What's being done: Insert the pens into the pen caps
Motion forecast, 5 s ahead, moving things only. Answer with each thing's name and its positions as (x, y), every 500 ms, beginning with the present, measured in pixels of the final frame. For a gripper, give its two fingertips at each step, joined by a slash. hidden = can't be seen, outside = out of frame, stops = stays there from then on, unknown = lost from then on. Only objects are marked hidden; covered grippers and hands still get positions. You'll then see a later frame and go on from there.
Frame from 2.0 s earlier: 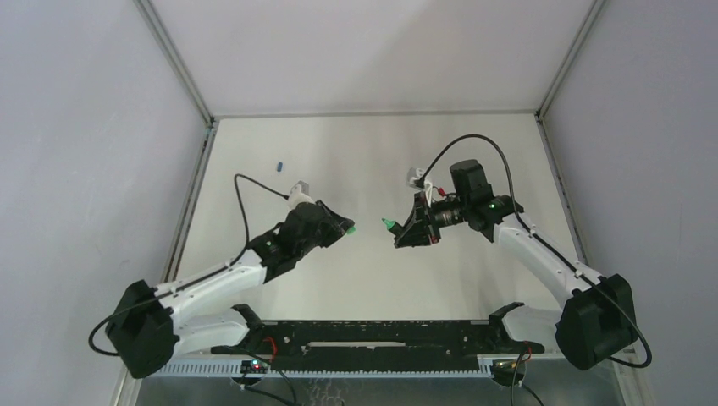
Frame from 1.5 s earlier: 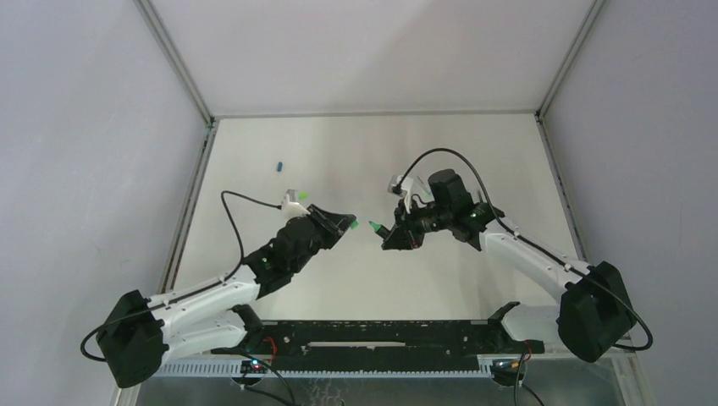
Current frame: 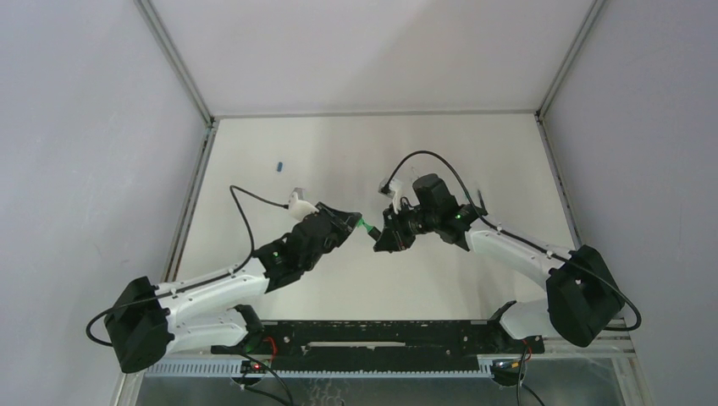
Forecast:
green highlighter cap: (359, 222) (360, 221) (365, 223) (371, 223) (373, 223) hidden (380, 204) (387, 207) (389, 224) (390, 227) (392, 230)
black highlighter with green tip: (375, 233) (374, 234) (376, 234) (379, 233) (381, 231) (389, 228) (392, 218) (399, 220) (401, 235) stops
robot's left gripper: (355, 218)/(358, 215) (356, 217)/(359, 214) (361, 219)/(364, 216) (366, 219)/(370, 215) (370, 219)/(375, 215) (378, 219)/(384, 213) (381, 222)/(394, 212) (363, 225)/(380, 230) (365, 205)/(378, 226) (388, 218)/(395, 232) (393, 219)/(394, 222)
robot's right gripper: (374, 248)/(376, 246) (373, 249)/(375, 247) (373, 248)/(376, 246) (375, 247)/(378, 245) (378, 243)/(380, 241) (385, 240)/(387, 239) (384, 230)/(386, 228) (393, 232)/(393, 229) (397, 248)/(396, 245) stops

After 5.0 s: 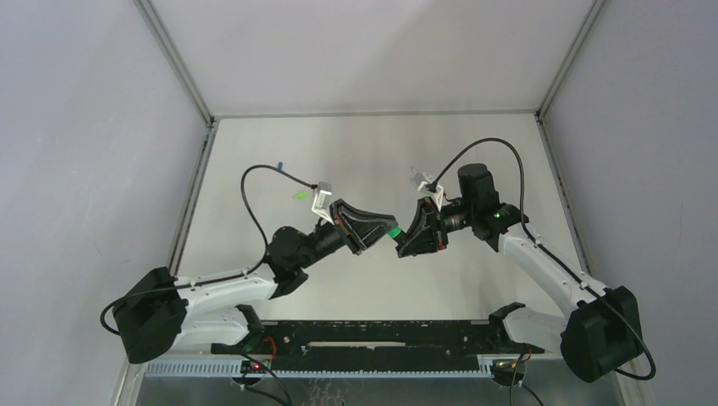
green highlighter cap: (393, 230) (403, 228) (413, 227) (410, 228) (415, 234) (411, 242) (415, 257) (407, 251) (398, 244) (392, 239) (392, 238)
black highlighter with green tip: (404, 240) (411, 239) (418, 239) (418, 238) (422, 245) (420, 252) (423, 265) (416, 259) (409, 253) (404, 248) (404, 248)
robot's left gripper: (394, 219)/(394, 221) (404, 221)/(405, 224) (417, 219)/(419, 222) (411, 222)/(413, 224) (419, 230)/(420, 233) (414, 237)/(416, 240) (418, 255)/(420, 259) (404, 258)/(407, 263) (386, 267)/(392, 281) (370, 241)/(383, 267) (382, 234)/(393, 255)
robot's right gripper: (398, 252)/(397, 249) (404, 253)/(403, 250) (409, 249)/(408, 246) (412, 242)/(412, 239) (414, 253)/(414, 250) (414, 255)/(414, 251) (417, 271)/(417, 266) (408, 268)/(407, 264) (401, 256)/(399, 251) stops

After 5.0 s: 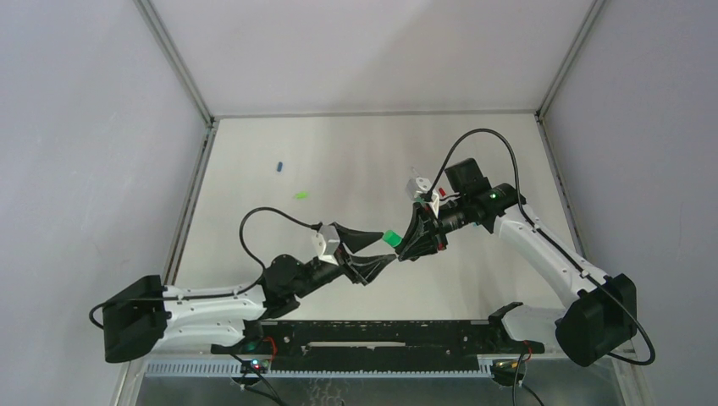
green highlighter cap: (392, 238) (392, 238) (392, 236) (392, 233) (389, 229) (387, 224) stops
black highlighter with green tip: (404, 248) (404, 248) (405, 247) (404, 245) (401, 241) (398, 237) stops
robot's left gripper: (383, 234)/(393, 254) (394, 236)/(400, 250) (399, 240)/(400, 240) (395, 231)/(395, 233) (395, 227)/(396, 229) (393, 224)/(395, 226) (391, 220)/(395, 227) (375, 221)/(387, 244) (361, 216)/(375, 241) (371, 203)/(385, 223) (386, 206)/(392, 215)

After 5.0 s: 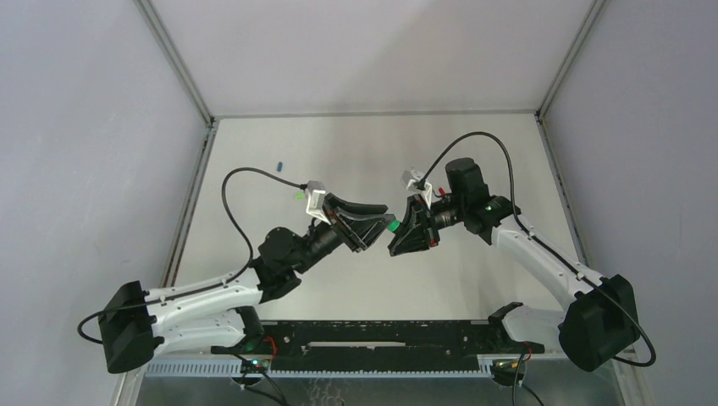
green highlighter cap: (392, 223) (393, 224) (401, 221) (406, 230) (403, 238) (403, 239) (410, 238) (412, 238) (407, 242) (405, 242) (399, 234)
black highlighter with green tip: (402, 234) (402, 234) (409, 232) (413, 242) (412, 248) (413, 249) (418, 248) (421, 249) (417, 252) (416, 251) (410, 243)
robot's left gripper: (386, 206)/(392, 215) (392, 212)/(394, 214) (404, 211)/(405, 213) (414, 224)/(414, 225) (401, 233)/(402, 235) (399, 232)/(400, 234) (419, 219)/(420, 220) (417, 231)/(419, 233) (407, 239)/(409, 241) (407, 237)/(408, 239) (399, 251)/(408, 267)
robot's right gripper: (390, 252)/(389, 248) (390, 252)/(389, 248) (397, 252)/(395, 249) (404, 260)/(403, 257) (403, 259)/(402, 255) (399, 263)/(398, 258) (404, 254)/(403, 250) (410, 261)/(411, 257) (405, 266)/(405, 262) (405, 267)/(404, 263) (398, 256)/(397, 251)

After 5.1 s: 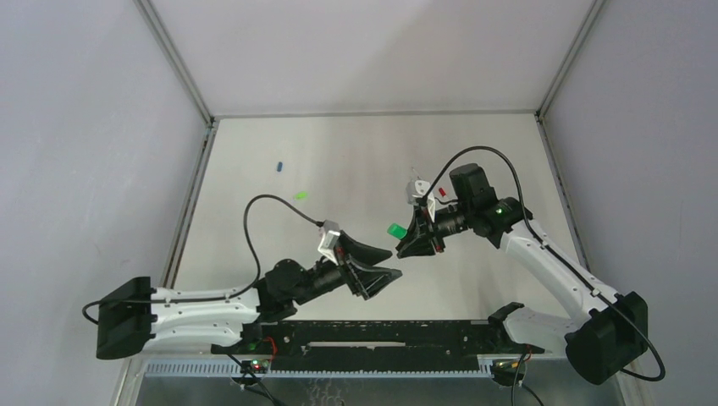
green highlighter cap: (397, 231) (395, 227) (421, 195) (458, 183) hidden (455, 188) (452, 190) stops
black highlighter with green tip: (408, 241) (406, 237) (431, 207) (463, 196) hidden (462, 204) stops
robot's left gripper: (391, 253)/(399, 270) (364, 238)/(376, 256) (352, 234)/(367, 245) (346, 240)/(360, 251) (345, 239)/(359, 250) (346, 240)/(359, 250) (345, 239)/(357, 250) (341, 235)/(357, 246) (316, 210)/(338, 213) (292, 187)/(313, 180) (269, 172)/(297, 172)
robot's right gripper: (397, 254)/(396, 248) (394, 250)/(394, 246) (423, 216)/(426, 214) (456, 207)/(460, 206) (459, 202)/(463, 202) (457, 205)/(464, 204) (456, 205)/(464, 204) (455, 188)/(464, 186) (436, 181)/(449, 166) (418, 168)/(429, 160) (424, 177)/(431, 174)

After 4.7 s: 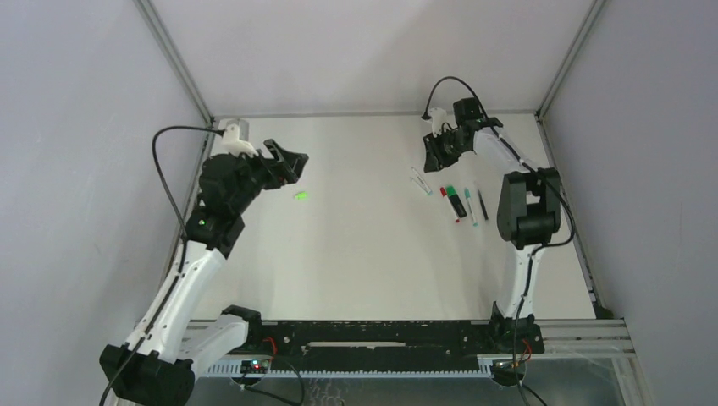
thin white pen: (422, 179) (422, 179) (423, 181) (424, 180) (425, 180) (425, 173) (418, 198) (413, 209) (411, 212) (408, 213) (403, 209)
robot's left gripper: (282, 160)/(306, 156) (267, 191)/(295, 193) (265, 191)/(294, 195) (266, 191)/(294, 195) (266, 192)/(295, 195) (284, 188)/(309, 193) (344, 199)/(354, 211) (375, 195)/(386, 203) (396, 195)/(405, 200) (405, 198)/(406, 198) (400, 193)/(400, 193)
robot's right gripper: (424, 170)/(431, 166) (421, 181)/(429, 178) (424, 183)/(429, 180) (424, 183)/(428, 181) (427, 182)/(427, 182) (431, 165)/(431, 165) (422, 204)/(422, 204) (414, 215)/(414, 215) (409, 219)/(409, 219) (409, 221)/(409, 219) (404, 229)/(403, 225)

